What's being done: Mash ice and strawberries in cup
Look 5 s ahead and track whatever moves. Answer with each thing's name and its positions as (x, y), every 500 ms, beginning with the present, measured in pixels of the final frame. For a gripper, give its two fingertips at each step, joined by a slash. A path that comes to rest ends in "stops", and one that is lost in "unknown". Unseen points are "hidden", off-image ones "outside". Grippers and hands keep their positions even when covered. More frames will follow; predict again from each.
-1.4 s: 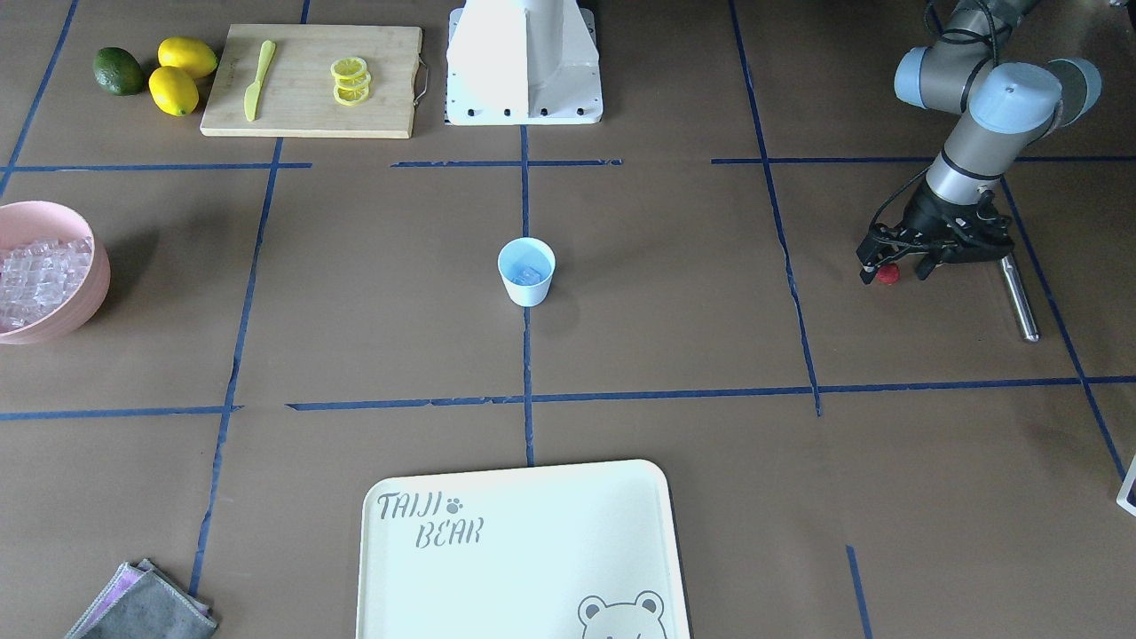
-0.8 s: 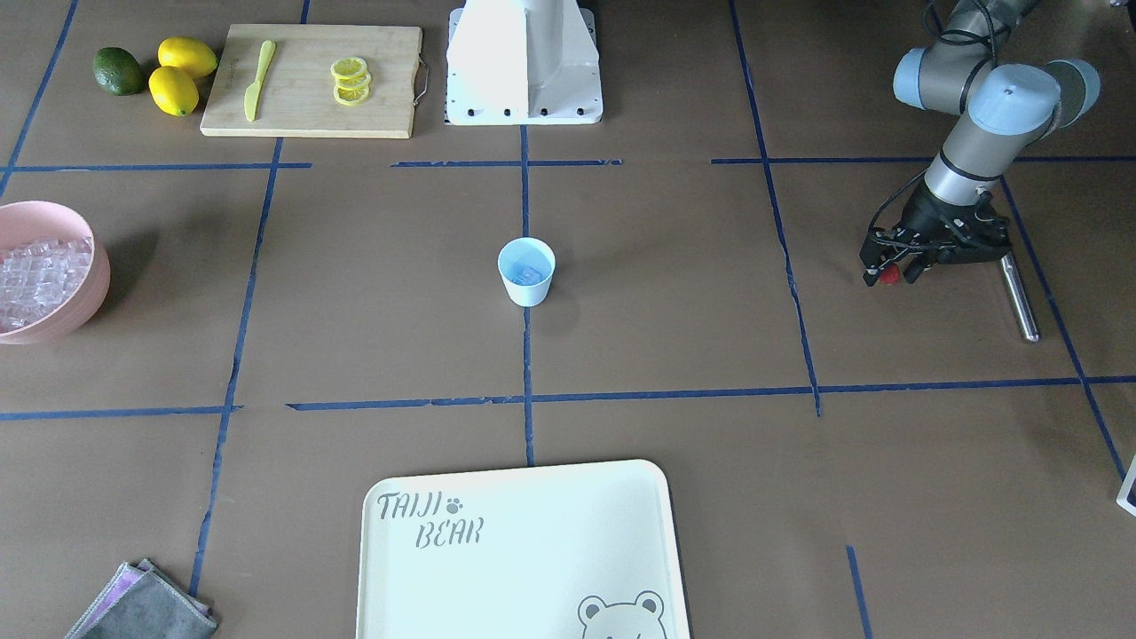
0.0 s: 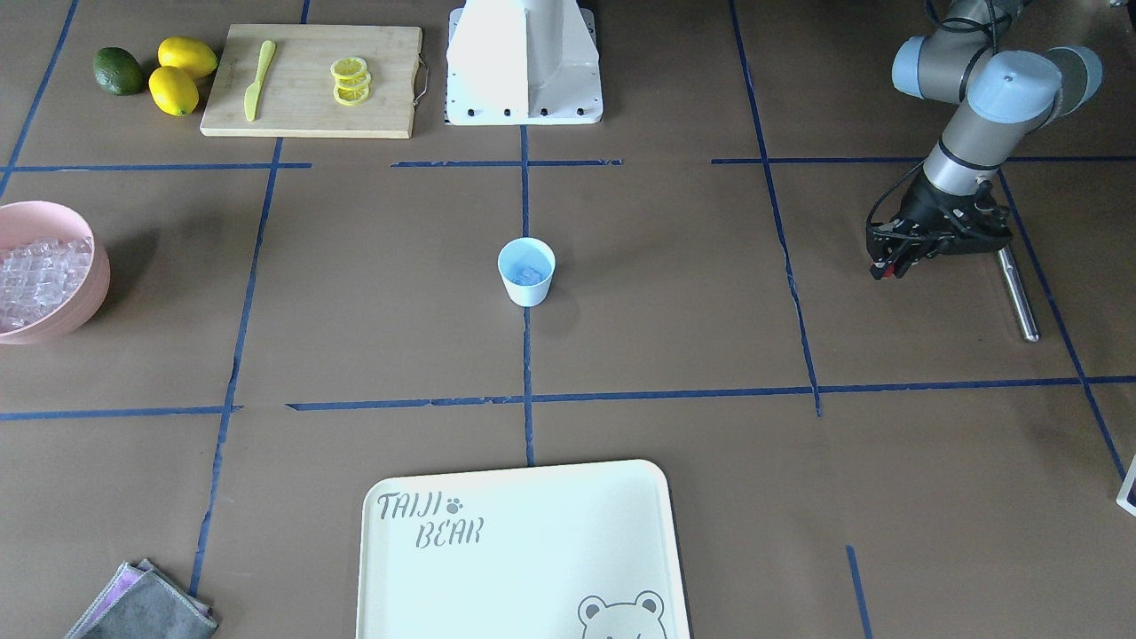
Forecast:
red strawberry: (889, 270) (765, 265) (641, 261) (517, 256) hidden hidden hidden hidden (536, 272) stops
robot's left gripper: (886, 273)/(868, 274) (814, 231)/(793, 234) (644, 226)/(622, 229) (527, 255)/(504, 258) (522, 270)/(500, 273) (531, 271)/(510, 274) (533, 268)/(512, 272) (529, 261)/(508, 265) (542, 255)/(498, 262) (608, 231)/(542, 238) (716, 238)/(646, 242)

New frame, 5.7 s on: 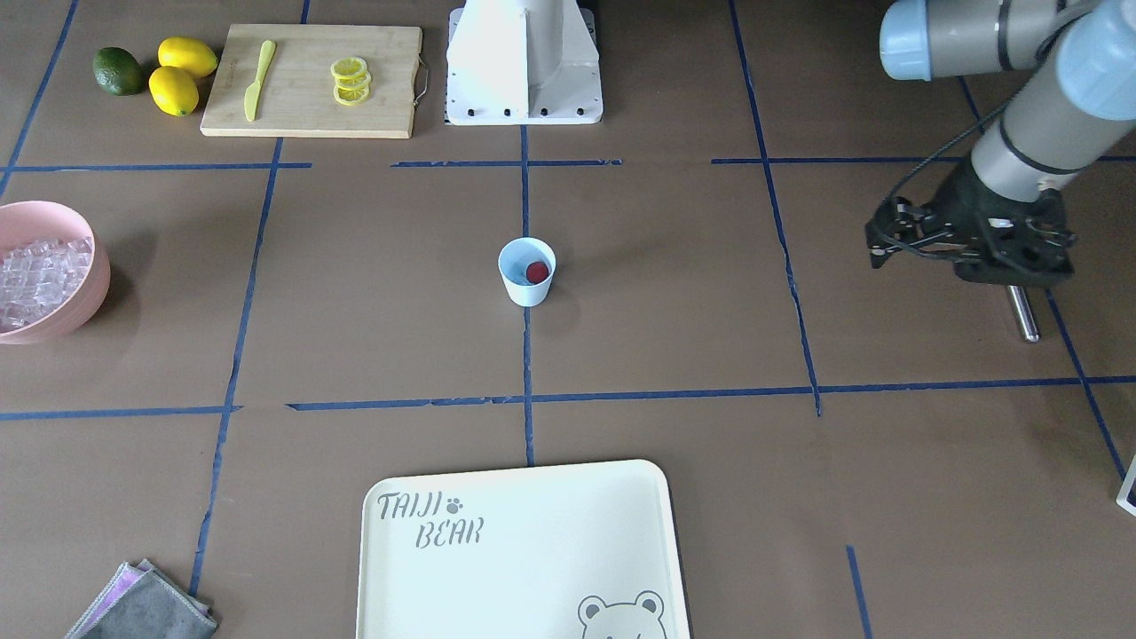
steel muddler with black tip: (1014, 279) (1014, 279) (1014, 279) (1014, 279) (1014, 279) (1014, 279) (1014, 279) (1014, 279) (1014, 279) (978, 279) (925, 279)
robot's left gripper: (932, 272)/(857, 266) (1094, 264)/(1019, 253) (1120, 276)/(1054, 270) (1074, 298)/(1020, 297) (1048, 299)/(996, 298) (1044, 303)/(990, 303) (1042, 307)/(989, 306) (1033, 311)/(991, 310) (1016, 311)/(999, 311) (1002, 309)/(985, 306) (947, 317)/(926, 308)

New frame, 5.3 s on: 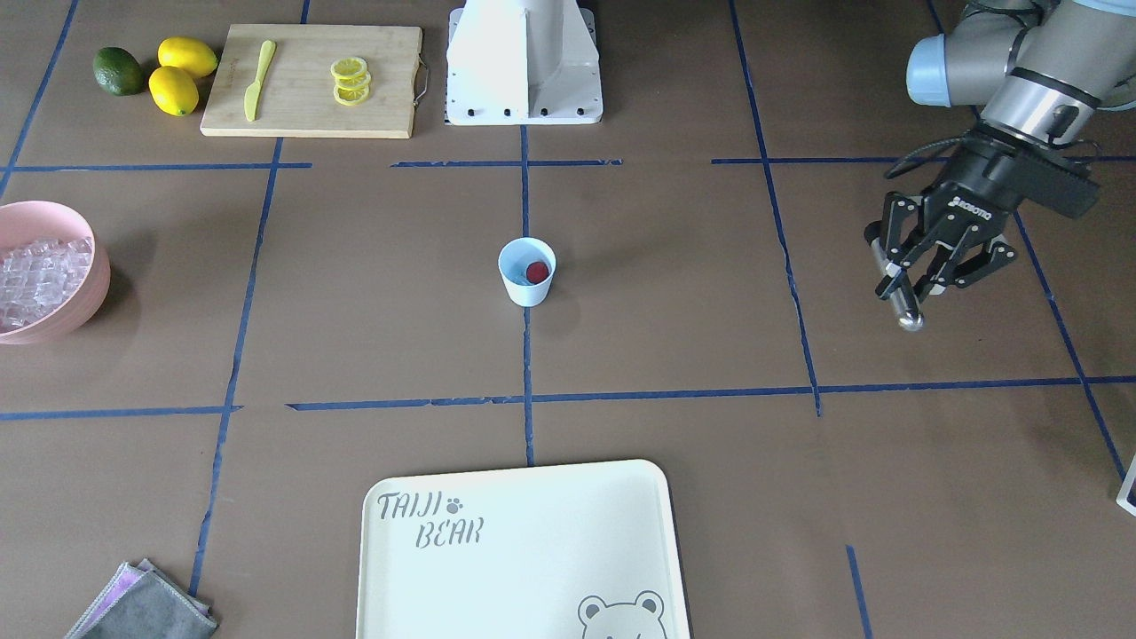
steel muddler with black tip: (895, 279) (787, 237) (681, 194) (611, 152) (595, 151) (567, 169) (548, 183) (534, 196) (535, 206) (536, 216) (535, 226)
robot's left gripper: (881, 315)/(858, 304) (775, 273)/(750, 260) (687, 206)/(663, 193) (628, 162)/(603, 151) (610, 158)/(585, 146) (578, 179)/(554, 167) (553, 193)/(529, 181) (541, 208)/(518, 196) (542, 223)/(519, 212) (545, 221)/(520, 212) (547, 229)/(523, 221)

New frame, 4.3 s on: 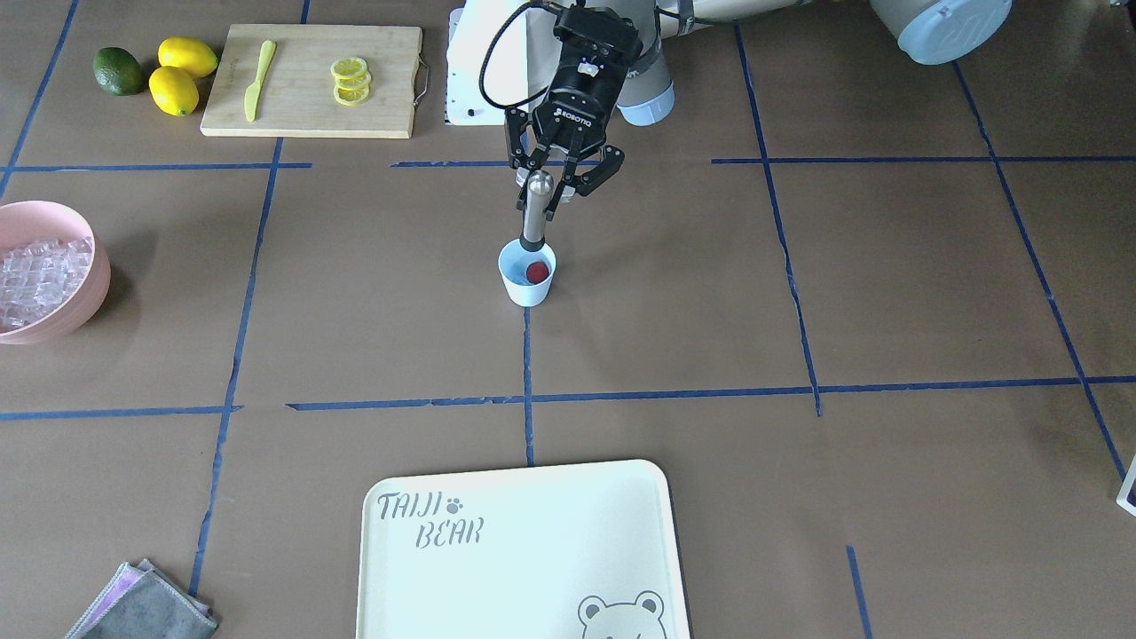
steel muddler with black tip: (536, 213) (535, 222) (534, 231) (532, 237) (529, 243) (529, 248) (531, 251) (520, 232) (510, 212) (549, 167) (606, 144)
robot's left gripper: (543, 220)/(518, 210) (548, 227)/(523, 219) (540, 237)/(516, 229) (535, 245)/(511, 238) (532, 245)/(509, 237) (532, 251)/(509, 244) (535, 257)/(512, 250) (530, 253)/(507, 246) (516, 212)/(491, 203) (551, 143)/(524, 128) (613, 153)/(587, 134)

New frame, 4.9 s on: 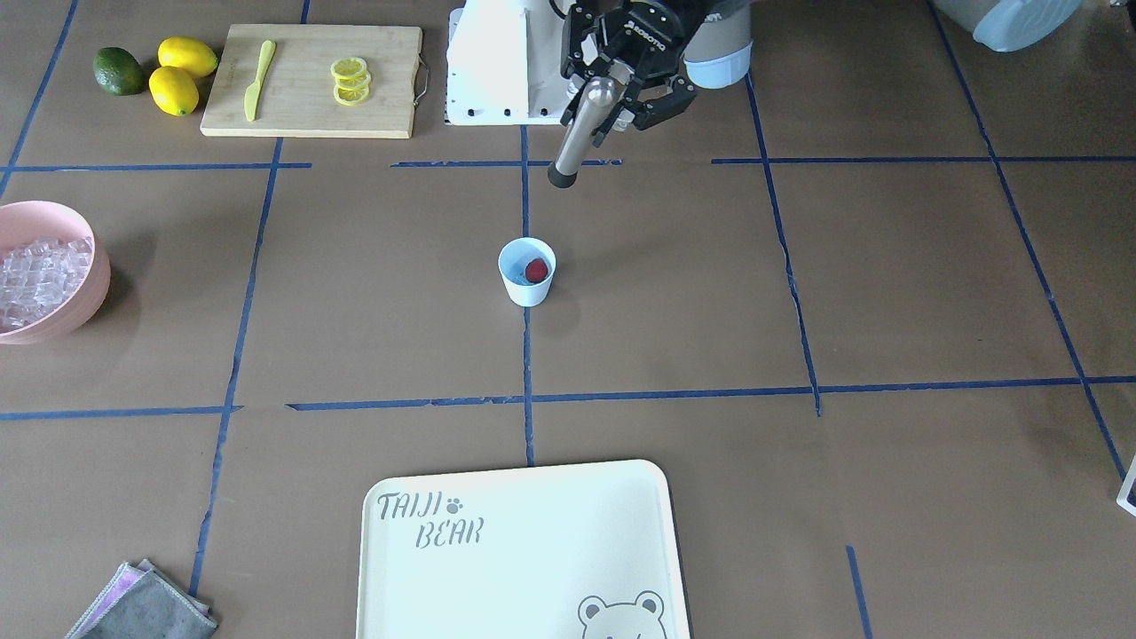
steel muddler with black tip: (580, 133) (675, 172) (771, 211) (869, 239) (950, 248) (991, 248) (1020, 257) (1047, 266) (1034, 267) (1022, 270) (1012, 277)
robot's left gripper: (590, 141)/(563, 122) (686, 204)/(663, 185) (789, 254)/(770, 239) (900, 283)/(884, 275) (956, 287)/(942, 284) (995, 287)/(979, 285) (1029, 290)/(1012, 290) (1053, 302)/(1036, 302) (1044, 303)/(1027, 304) (1030, 301)/(1012, 301) (1054, 296)/(999, 294)

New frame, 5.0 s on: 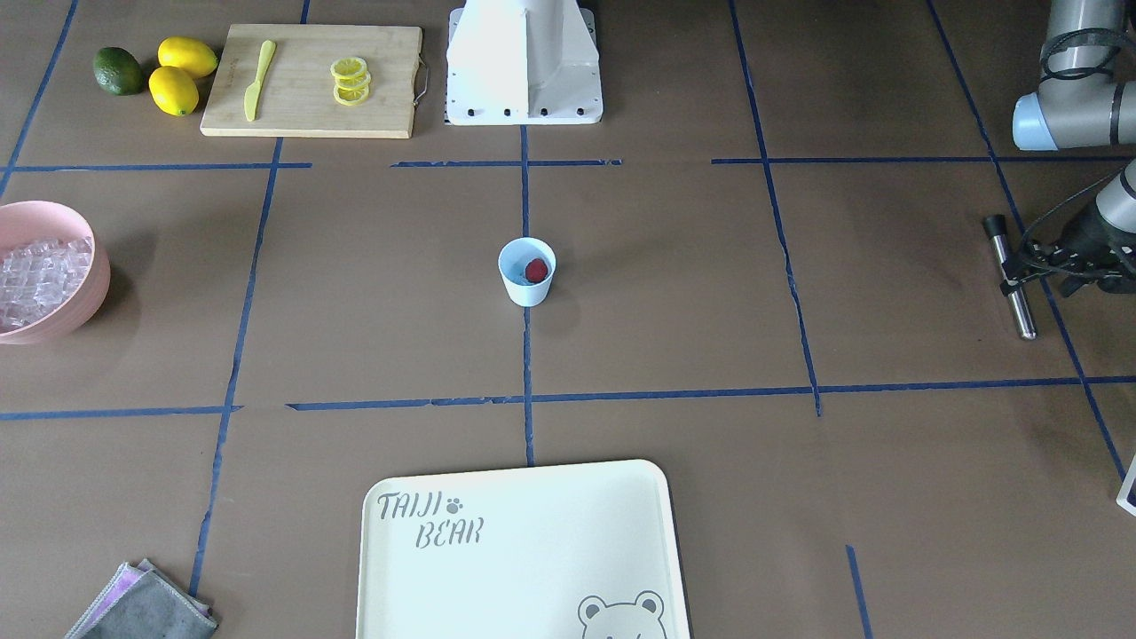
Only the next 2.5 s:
robot's left gripper: (1054, 296)/(999, 294) (1085, 286)/(1025, 280) outside/(1123, 238) outside stops

